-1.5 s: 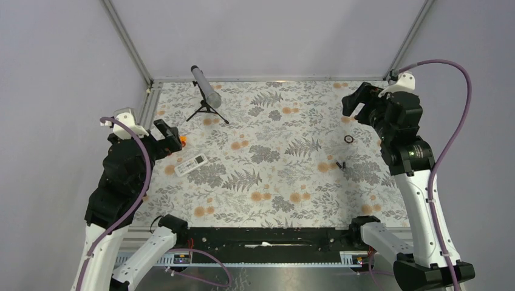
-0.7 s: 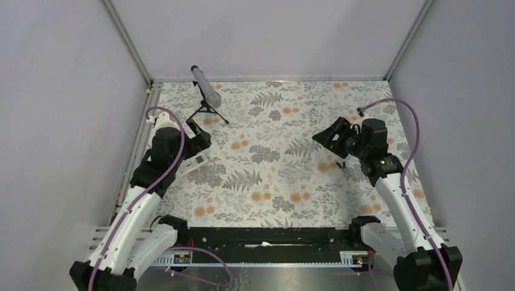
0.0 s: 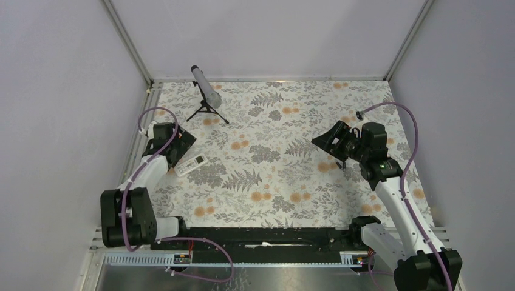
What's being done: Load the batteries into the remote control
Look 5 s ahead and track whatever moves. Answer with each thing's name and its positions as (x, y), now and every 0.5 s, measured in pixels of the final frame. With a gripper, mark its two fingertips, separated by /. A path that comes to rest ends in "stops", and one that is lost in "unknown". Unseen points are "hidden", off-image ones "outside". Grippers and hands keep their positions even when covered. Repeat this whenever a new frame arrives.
white remote control: (191, 165) (194, 168) (197, 170) (207, 174) (206, 175) (224, 171) (242, 160) (247, 159) (248, 158) (249, 160) (247, 165)
robot's left gripper: (179, 156)/(193, 139) (182, 158)/(195, 143) (190, 168)/(204, 153) (197, 178)/(214, 165) (199, 175)/(209, 170) (222, 167)/(231, 162) (241, 158)/(246, 154) (248, 159)/(251, 154) (250, 157)/(251, 152) (244, 160)/(252, 152) (242, 163)/(249, 158)
robot's right gripper: (312, 140)/(323, 147) (312, 143)/(323, 150) (313, 147)/(323, 154) (313, 150)/(324, 156) (314, 158)/(325, 165) (300, 161)/(310, 167) (258, 166)/(265, 169) (248, 171)/(255, 173) (242, 169)/(244, 171) (244, 174)/(250, 174) (244, 180)/(254, 176)

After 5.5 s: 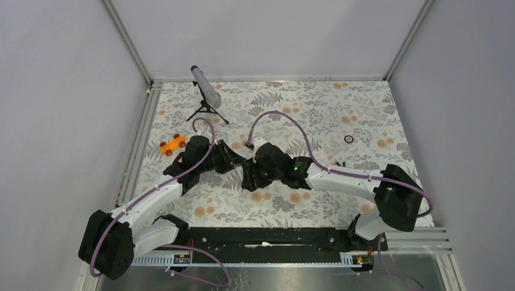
white remote control: (245, 167) (242, 168) (241, 169) (239, 169) (241, 163) (244, 156) (247, 150) (246, 150) (242, 153) stops
robot's left gripper: (243, 162)/(246, 160) (241, 164)/(246, 160) (242, 166)/(246, 163) (240, 165)/(242, 164) (244, 153)/(246, 153) (245, 149)/(246, 148) (247, 143)/(247, 141) (240, 141)/(242, 137) stops
robot's right gripper: (243, 185)/(253, 180) (239, 184)/(249, 181) (238, 184)/(249, 182) (241, 181)/(258, 177) (258, 165)/(264, 168) (256, 162)/(263, 168) (251, 162)/(252, 164) (251, 163)/(251, 163) (247, 166)/(248, 166) stops

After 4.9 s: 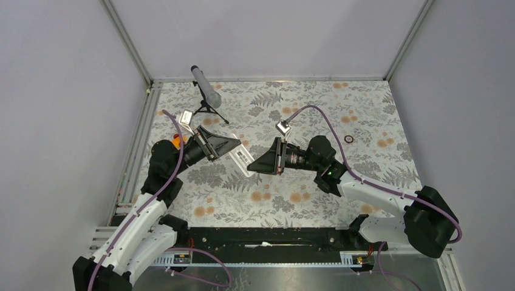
robot's right gripper: (247, 167)/(248, 168) (254, 165)/(258, 166) (253, 160)/(255, 161) (250, 159)/(251, 161) (248, 159)/(249, 160) (249, 157)/(250, 158) (249, 153)/(250, 155) (251, 153)/(252, 154) (249, 153)/(250, 154) stops

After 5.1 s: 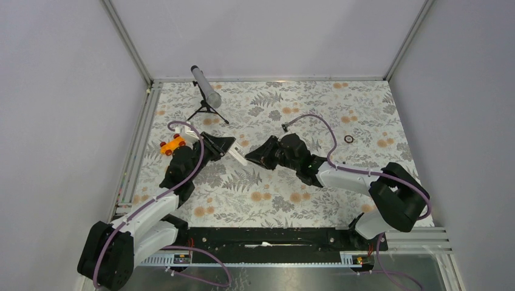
white remote control: (235, 152) (236, 152) (235, 150) (241, 164) (240, 157) (239, 156) stops
robot's left gripper: (232, 139)/(234, 138) (234, 139)/(236, 138) (233, 137)/(235, 136) (238, 150)/(240, 148) (236, 141)/(238, 140) (235, 139)/(238, 138) stops

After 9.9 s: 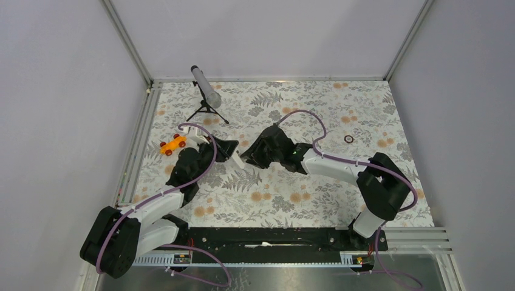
white remote control: (236, 157) (235, 156) (237, 155) (238, 151) (239, 147) (240, 144) (247, 144) (251, 153) (251, 164) stops
robot's left gripper: (235, 141)/(238, 141) (234, 141)/(237, 141) (235, 138)/(238, 138) (235, 136)/(237, 136) (235, 126)/(235, 125) (234, 128)/(234, 126) (235, 135)/(234, 130) (237, 140)/(239, 139) (244, 156)/(245, 157) (246, 162)/(246, 162) (243, 161)/(243, 160)
robot's right gripper: (241, 156)/(246, 160) (241, 156)/(248, 162) (244, 155)/(249, 160) (245, 152)/(255, 163) (241, 151)/(246, 154) (241, 150)/(244, 151) (241, 152)/(242, 152) (257, 157)/(258, 157) (258, 167)/(258, 167) stops

